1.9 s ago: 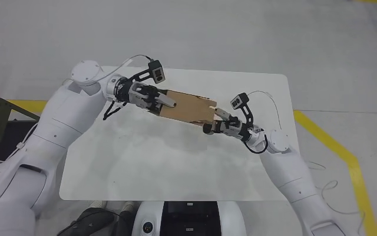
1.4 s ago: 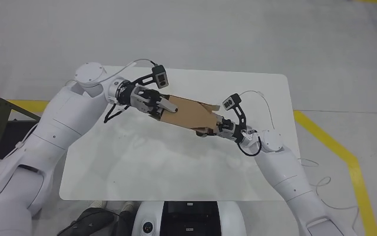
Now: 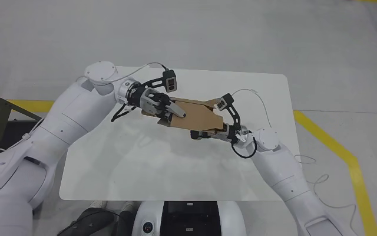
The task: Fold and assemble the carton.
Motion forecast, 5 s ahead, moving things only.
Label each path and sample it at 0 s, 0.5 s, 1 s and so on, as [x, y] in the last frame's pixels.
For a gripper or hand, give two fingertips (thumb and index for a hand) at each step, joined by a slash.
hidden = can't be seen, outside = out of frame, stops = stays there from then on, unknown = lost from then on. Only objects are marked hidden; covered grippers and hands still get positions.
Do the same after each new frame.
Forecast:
brown cardboard carton: [188, 115] [183, 113] [177, 111] [173, 109] [171, 107] [176, 115] [180, 121] [178, 116] [176, 112] [179, 116] [182, 120]
robot's left gripper: [186, 117]/[186, 116] [183, 115]/[183, 115] [176, 110]/[176, 110] [170, 108]/[170, 107] [172, 105]/[172, 105] [179, 122]/[179, 122] [180, 123]/[180, 123] [176, 112]/[176, 112] [176, 112]/[176, 112] [179, 116]/[179, 116] [184, 121]/[184, 121]
robot's right gripper: [201, 118]/[188, 130] [209, 113]/[193, 124] [211, 114]/[195, 126] [214, 114]/[201, 124] [214, 113]/[201, 122] [219, 114]/[205, 123] [220, 115]/[206, 123] [224, 117]/[210, 119] [219, 116]/[207, 119] [216, 115]/[202, 117] [212, 119]/[201, 117]

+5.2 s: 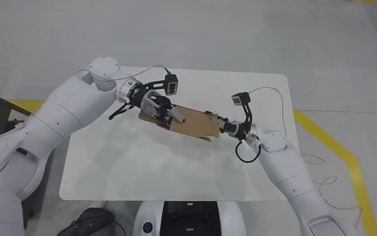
brown cardboard carton: [184, 122] [183, 120] [182, 118] [181, 119] [181, 119] [182, 119] [183, 119] [182, 118] [179, 116] [179, 113] [178, 110]
robot's left gripper: [185, 122]/[185, 122] [186, 122]/[186, 121] [183, 117]/[183, 117] [182, 119]/[182, 119] [183, 118]/[183, 118] [187, 119]/[187, 119] [189, 120]/[189, 119] [187, 116]/[187, 116] [186, 114]/[186, 114] [185, 115]/[185, 115] [182, 111]/[182, 111]
robot's right gripper: [211, 121]/[199, 117] [208, 127]/[196, 120] [217, 122]/[202, 120] [211, 121]/[197, 121] [206, 126]/[193, 124] [202, 125]/[189, 123] [197, 124]/[186, 122] [199, 120]/[184, 120] [193, 116]/[182, 116] [195, 111]/[186, 110] [209, 113]/[188, 112]

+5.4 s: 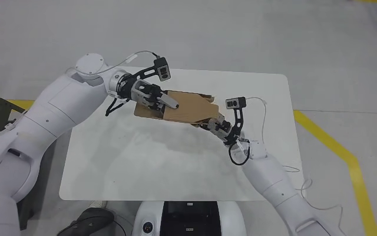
brown cardboard carton: [178, 108] [178, 109] [180, 111] [178, 112] [179, 113] [179, 115] [177, 116] [171, 109] [167, 101] [167, 101] [170, 105]
robot's left gripper: [179, 107]/[179, 107] [179, 108]/[179, 108] [182, 111]/[182, 111] [181, 110]/[181, 110] [178, 112]/[178, 112] [176, 115]/[176, 115] [177, 116]/[177, 115] [173, 109]/[173, 109] [168, 98]/[168, 97] [171, 96]/[171, 96] [176, 103]/[176, 103]
robot's right gripper: [214, 112]/[190, 113] [205, 114]/[182, 116] [197, 115]/[178, 117] [185, 114]/[179, 114] [184, 112]/[184, 112] [184, 116]/[184, 116] [187, 116]/[184, 116] [215, 120]/[200, 113] [210, 138]/[200, 117] [199, 160]/[190, 122] [189, 158]/[187, 118]

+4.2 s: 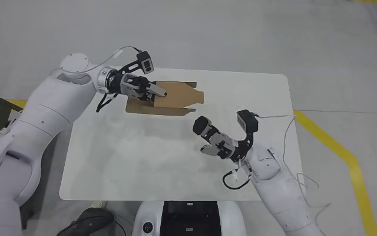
brown cardboard carton: [166, 99] [168, 103] [171, 107] [173, 111] [174, 112] [173, 111] [170, 112] [167, 110] [164, 106] [161, 103] [164, 107]
robot's left gripper: [167, 95]/[167, 95] [173, 98]/[173, 98] [177, 104]/[177, 104] [178, 106]/[178, 106] [182, 109]/[182, 108] [176, 105]/[176, 105] [173, 107]/[173, 107] [172, 106]/[172, 105] [175, 105]/[175, 105] [165, 97]/[165, 97] [168, 101]/[168, 101]
robot's right gripper: [203, 151]/[193, 122] [193, 159]/[188, 119] [188, 157]/[187, 117] [185, 164]/[182, 121] [182, 169]/[175, 127] [198, 154]/[192, 116] [212, 141]/[208, 107] [202, 153]/[193, 116] [194, 159]/[184, 120] [207, 150]/[197, 113] [202, 154]/[192, 117]

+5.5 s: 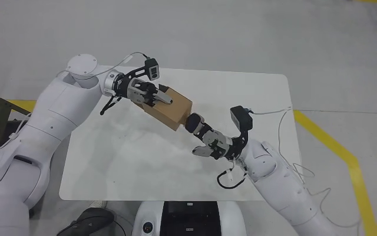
brown cardboard carton: [166, 108] [167, 109] [168, 111] [169, 113] [165, 111] [162, 116] [162, 120] [164, 119] [168, 120] [164, 114] [157, 111]
robot's left gripper: [173, 102]/[173, 102] [173, 105]/[173, 104] [175, 106]/[175, 106] [175, 108]/[175, 108] [169, 103]/[169, 103] [165, 106]/[165, 105] [168, 117]/[168, 117] [171, 113]/[171, 113] [176, 118]/[176, 118] [170, 110]/[170, 109] [163, 108]/[163, 108]
robot's right gripper: [195, 154]/[185, 120] [195, 152]/[183, 118] [191, 153]/[179, 121] [188, 154]/[176, 121] [195, 153]/[182, 120] [200, 155]/[186, 121] [202, 152]/[187, 123] [202, 153]/[180, 131] [198, 145]/[174, 129] [201, 152]/[176, 133] [203, 149]/[181, 130]

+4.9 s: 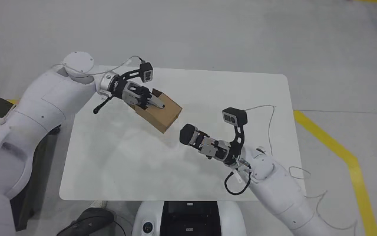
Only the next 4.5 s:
brown cardboard carton: [158, 110] [152, 112] [168, 113] [176, 120] [180, 121] stops
robot's left gripper: [165, 107]/[165, 107] [161, 111]/[161, 111] [175, 113]/[175, 113] [181, 123]/[181, 123] [185, 125]/[188, 127] [186, 119]/[208, 140] [185, 107]/[206, 123] [157, 83]/[178, 88] [131, 84]/[150, 79] [127, 88]/[142, 81]
robot's right gripper: [203, 151]/[179, 131] [208, 145]/[188, 127] [222, 142]/[202, 124] [233, 144]/[212, 124] [238, 146]/[217, 125] [234, 151]/[214, 128] [242, 151]/[220, 125] [227, 147]/[211, 128] [191, 143]/[192, 127] [174, 145]/[183, 121]

